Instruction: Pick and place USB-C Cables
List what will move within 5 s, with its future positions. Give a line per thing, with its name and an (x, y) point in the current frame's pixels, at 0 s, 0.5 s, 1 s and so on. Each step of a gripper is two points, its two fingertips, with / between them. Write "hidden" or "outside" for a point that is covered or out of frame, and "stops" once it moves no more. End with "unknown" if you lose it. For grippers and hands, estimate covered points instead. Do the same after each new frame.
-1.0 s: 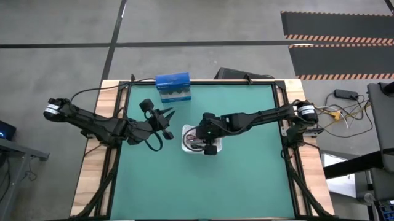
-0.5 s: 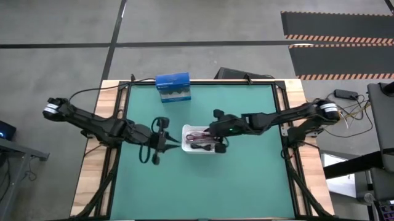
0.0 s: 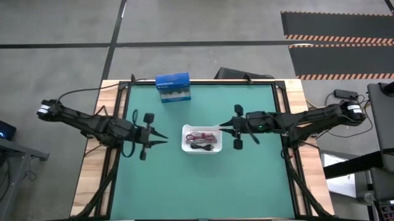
robot's left gripper: (169, 139)/(169, 141) (158, 134)/(158, 137) (151, 129)/(150, 132) (146, 127)/(146, 130) (149, 131)/(149, 133) (153, 134)/(153, 136) stops
robot's right gripper: (219, 128)/(219, 126) (230, 125)/(230, 123) (237, 121)/(237, 119) (244, 117)/(244, 115) (252, 116)/(253, 114) (255, 118)/(255, 116) (250, 124)/(251, 122) stops

